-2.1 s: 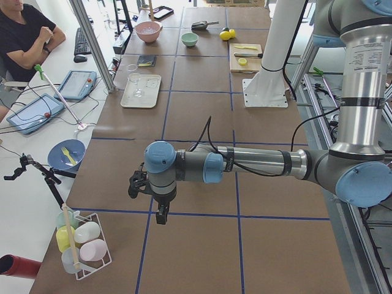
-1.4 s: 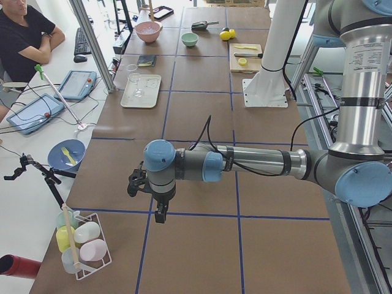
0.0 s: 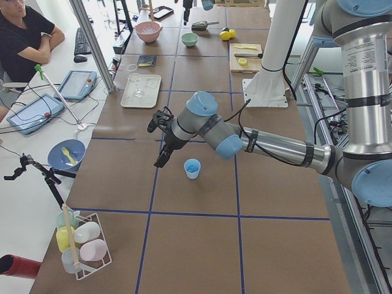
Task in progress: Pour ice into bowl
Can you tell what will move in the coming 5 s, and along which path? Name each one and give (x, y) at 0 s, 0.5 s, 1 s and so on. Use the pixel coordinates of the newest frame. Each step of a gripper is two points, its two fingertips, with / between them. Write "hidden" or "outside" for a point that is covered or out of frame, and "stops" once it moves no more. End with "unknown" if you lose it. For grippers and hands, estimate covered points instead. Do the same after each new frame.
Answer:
green bowl: (190, 40) (190, 40) (190, 40) (191, 41) (188, 42) (186, 43) (188, 50) (192, 59) (195, 65) (195, 69) (194, 72)
left gripper: (157, 166)/(159, 159) (163, 162)/(165, 155) (168, 158)/(170, 152) (173, 158)/(174, 152) (187, 164)/(187, 157) (201, 171)/(200, 163) (204, 176)/(203, 160) (199, 177)/(199, 159) (194, 177)/(196, 159) stops
right gripper: (185, 25)/(186, 23) (189, 33)/(190, 30) (192, 38)/(192, 35) (192, 38)/(192, 36) (190, 40)/(191, 37) (189, 41)/(190, 38) (192, 47)/(193, 45) (196, 56)/(197, 53) (199, 62)/(200, 60) (198, 65)/(200, 63) (198, 68)/(199, 66)

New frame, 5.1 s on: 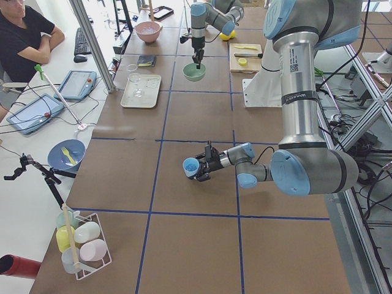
light blue cup: (191, 167) (185, 154) (180, 143) (175, 136) (176, 127) (179, 117) (184, 109) (189, 103) stops
green bowl: (194, 72) (195, 86) (195, 97) (195, 105) stops
left gripper: (191, 177)/(194, 159) (184, 163)/(188, 145) (177, 152)/(182, 134) (171, 146)/(178, 129) (172, 135)/(180, 121) (174, 124)/(182, 113) (180, 113)/(187, 106) (185, 105)/(190, 100) (190, 108)/(189, 97) (193, 109)/(188, 95) (193, 108)/(188, 93)
right gripper: (198, 69)/(199, 66) (198, 82)/(199, 79) (198, 93)/(198, 90) (197, 100)/(198, 97) (194, 88)/(195, 84) (190, 74)/(191, 70) (190, 70)/(191, 66) stops

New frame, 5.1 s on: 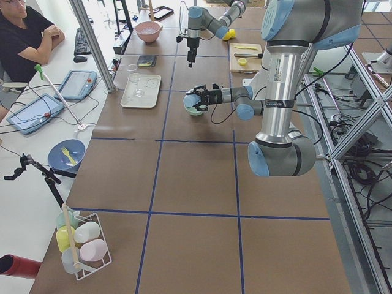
light blue cup: (191, 100) (191, 100) (191, 99) (193, 97) (193, 99) (193, 105) (191, 116) (189, 128) (190, 137) (190, 146) (190, 146)
left gripper: (194, 108)/(188, 92) (194, 107)/(188, 92) (194, 106)/(188, 92) (195, 104)/(188, 90) (196, 106)/(188, 93) (196, 110)/(187, 99) (189, 120)/(190, 112) (183, 131)/(192, 124) (184, 143)/(192, 131) (186, 155)/(192, 139) (185, 155)/(192, 139)
right gripper: (190, 67)/(190, 64) (190, 67)/(190, 64) (190, 67)/(190, 64) (190, 68)/(190, 64) (190, 68)/(191, 65) (190, 69)/(191, 65) (193, 71)/(193, 67) (195, 74)/(196, 70) (196, 78)/(197, 75) (197, 83)/(198, 79) (192, 93)/(193, 89)

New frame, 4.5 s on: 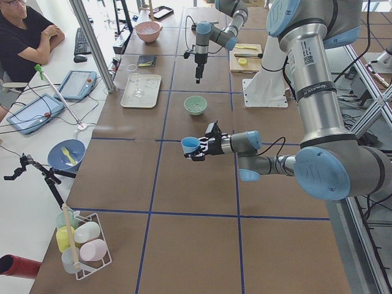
light blue cup: (190, 146) (190, 146) (189, 146) (188, 150) (187, 156) (186, 161) (186, 164) stops
green bowl: (195, 105) (195, 105) (195, 105) (193, 101) (190, 95) (187, 88) (187, 75) (185, 64) (188, 54) (194, 46) (196, 42)
left gripper: (186, 156)/(192, 139) (185, 155)/(192, 138) (185, 155)/(192, 138) (184, 159)/(191, 143) (184, 165)/(190, 148) (183, 170)/(189, 153) (183, 173)/(189, 156) (185, 175)/(190, 156) (184, 169)/(189, 150) (181, 159)/(186, 142) (178, 156)/(183, 141)
right gripper: (197, 83)/(198, 80) (192, 94)/(193, 89) (194, 101)/(195, 97) (193, 98)/(194, 95) (191, 92)/(191, 89) (189, 84)/(189, 81) (189, 71)/(189, 68) (186, 61)/(187, 57) (188, 51)/(189, 48) (193, 43)/(194, 40) (195, 38)/(196, 36)

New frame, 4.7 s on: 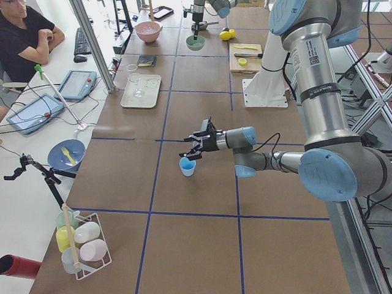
left gripper: (180, 156)/(185, 140) (176, 156)/(183, 141) (172, 157)/(180, 143) (169, 164)/(176, 151) (166, 178)/(171, 167) (163, 192)/(166, 183) (165, 200)/(168, 191) (169, 208)/(170, 199) (171, 215)/(173, 206) stops

